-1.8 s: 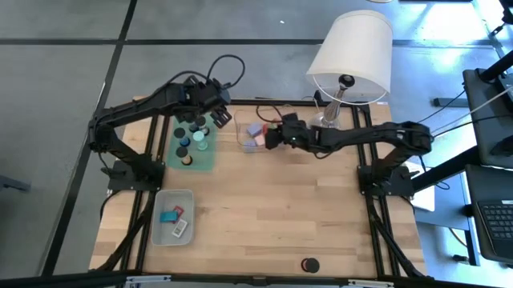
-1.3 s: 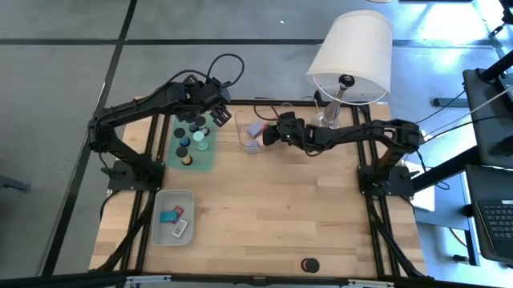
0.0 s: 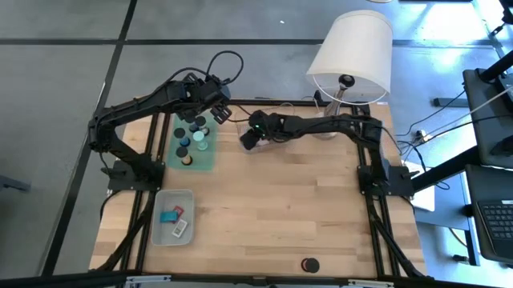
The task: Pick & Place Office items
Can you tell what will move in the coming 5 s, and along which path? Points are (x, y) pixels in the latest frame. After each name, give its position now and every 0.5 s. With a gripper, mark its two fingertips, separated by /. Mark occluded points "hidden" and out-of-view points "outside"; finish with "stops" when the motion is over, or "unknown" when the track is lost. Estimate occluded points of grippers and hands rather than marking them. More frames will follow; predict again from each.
robot's left gripper: (209, 89)/(220, 100) (209, 88)/(219, 99) (209, 89)/(219, 100) (219, 108)/(230, 117) (237, 134)/(249, 142) (259, 165)/(269, 176) (258, 176)/(267, 187) stops
robot's right gripper: (250, 132)/(254, 128) (248, 132)/(254, 128) (248, 127)/(257, 120) (283, 144)/(289, 133) (312, 179)/(314, 166) (311, 221)/(308, 208) (304, 249)/(300, 235) (304, 250)/(300, 237) (294, 245)/(291, 225) (302, 256)/(297, 235) (321, 271)/(311, 249)

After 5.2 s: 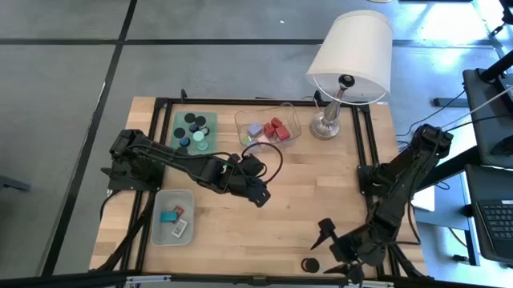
red bottle with black cap: (310, 265) (310, 265) (310, 265) (310, 265) (310, 265) (310, 265) (310, 265) (310, 265) (311, 264) (299, 244) (278, 201)
robot's left gripper: (257, 172)/(267, 183) (257, 170)/(267, 180) (257, 170)/(267, 180) (257, 170)/(267, 180) (257, 168)/(267, 178) (257, 168)/(267, 178) (257, 168)/(267, 179) (257, 168)/(267, 179) (257, 168)/(267, 178) (256, 169)/(267, 179) (237, 157)/(246, 170)
robot's right gripper: (323, 271)/(312, 250) (322, 286)/(307, 268) outside/(304, 274) outside/(305, 269) (315, 283)/(301, 263) (312, 281)/(299, 261) (310, 279)/(299, 259) (310, 276)/(300, 257) (308, 272)/(302, 262) (297, 252)/(293, 241) (271, 203)/(272, 194)

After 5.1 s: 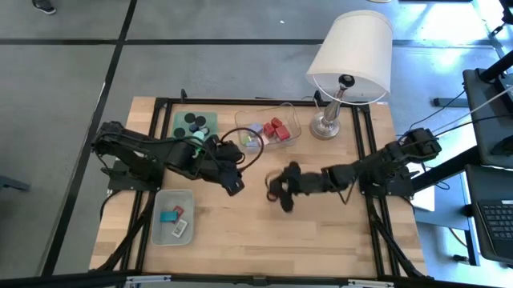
red bottle with black cap: (274, 191) (263, 169) (245, 166) (242, 166) stops
robot's left gripper: (237, 156)/(245, 169) (233, 127)/(243, 140) (227, 108)/(239, 119) (225, 103)/(234, 116) (222, 99)/(231, 111) (222, 99)/(232, 111) (224, 102)/(233, 114) (226, 106)/(234, 119) (231, 115)/(238, 128) (229, 110)/(237, 123) (229, 110)/(237, 122)
robot's right gripper: (268, 192)/(270, 183) (257, 165)/(261, 158) (240, 169)/(241, 160) (232, 166)/(233, 157) (234, 167)/(236, 158) (233, 169)/(236, 159) (236, 165)/(240, 154) (263, 145)/(266, 130) (296, 132)/(298, 115) (324, 143)/(325, 128) (324, 168)/(322, 154)

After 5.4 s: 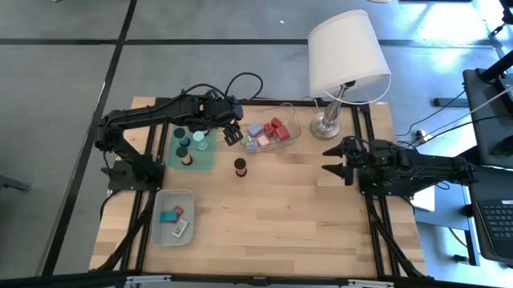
red bottle with black cap: (240, 167) (240, 167) (240, 167) (240, 167) (240, 167) (240, 167) (240, 167) (240, 167) (240, 167) (240, 167) (230, 161)
robot's left gripper: (229, 110)/(237, 122) (228, 110)/(237, 122) (236, 123)/(242, 136) (250, 142)/(252, 156) (247, 141)/(250, 157) (244, 146)/(248, 160) (236, 154)/(240, 168) (236, 154)/(240, 172) (237, 154)/(242, 173) (240, 156)/(246, 172) (242, 158)/(246, 167)

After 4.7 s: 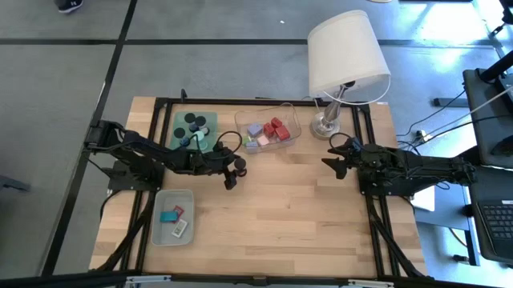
red bottle with black cap: (240, 167) (224, 157) (207, 148) (202, 148) (201, 151) (200, 154) (200, 154) (201, 154) stops
robot's left gripper: (241, 158)/(246, 170) (239, 145)/(244, 153) (203, 130)/(210, 136) (195, 143)/(202, 150) (195, 144)/(202, 151) (197, 146)/(204, 153) (199, 149)/(206, 156) (199, 149)/(206, 157) (197, 146)/(204, 154) (199, 150)/(205, 158) (199, 151)/(206, 161)

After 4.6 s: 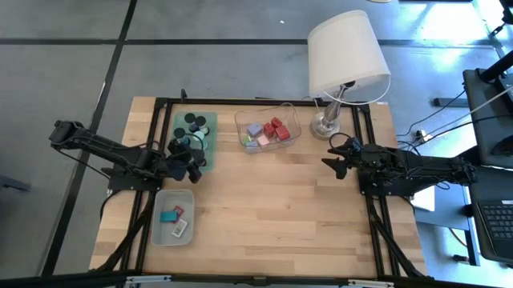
robot's left gripper: (199, 151)/(205, 159) (198, 151)/(206, 161) (197, 128)/(206, 142) (199, 130)/(203, 147) (188, 121)/(193, 133) (189, 128)/(193, 137) (195, 135)/(199, 145) stops
robot's right gripper: (322, 159)/(328, 151) (322, 159)/(328, 151) (322, 159)/(328, 151) (322, 159)/(328, 151) (322, 159)/(328, 151) (322, 159)/(328, 151) (322, 159)/(328, 151) (322, 159)/(328, 151) (322, 159)/(328, 151) (324, 156)/(329, 147) (329, 148)/(334, 132)

